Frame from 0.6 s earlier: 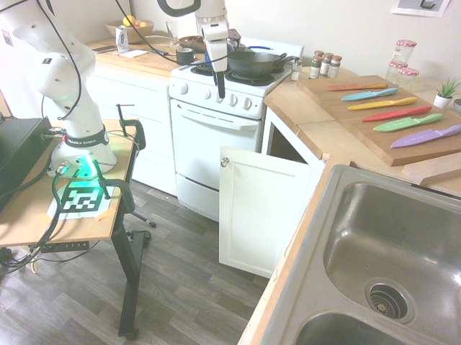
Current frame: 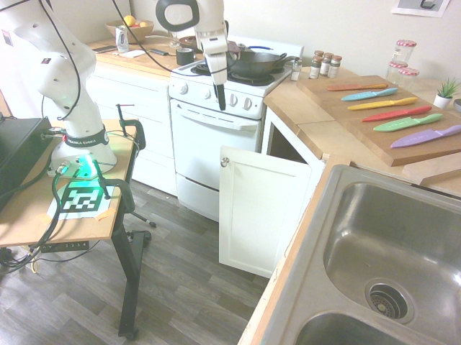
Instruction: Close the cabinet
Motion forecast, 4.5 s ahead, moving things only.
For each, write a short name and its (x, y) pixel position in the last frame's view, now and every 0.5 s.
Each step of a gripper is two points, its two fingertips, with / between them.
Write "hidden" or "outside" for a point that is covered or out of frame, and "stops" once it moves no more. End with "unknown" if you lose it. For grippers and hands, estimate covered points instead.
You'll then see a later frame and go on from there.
gripper: (223, 107)/(219, 97) (235, 141)/(233, 129) (243, 168)/(241, 154) (251, 173)/(246, 160) (251, 171)/(244, 160) (249, 168)/(245, 162) (244, 165)/(244, 164) (243, 161)/(243, 161) (240, 160)/(240, 160) (245, 149)/(245, 149)

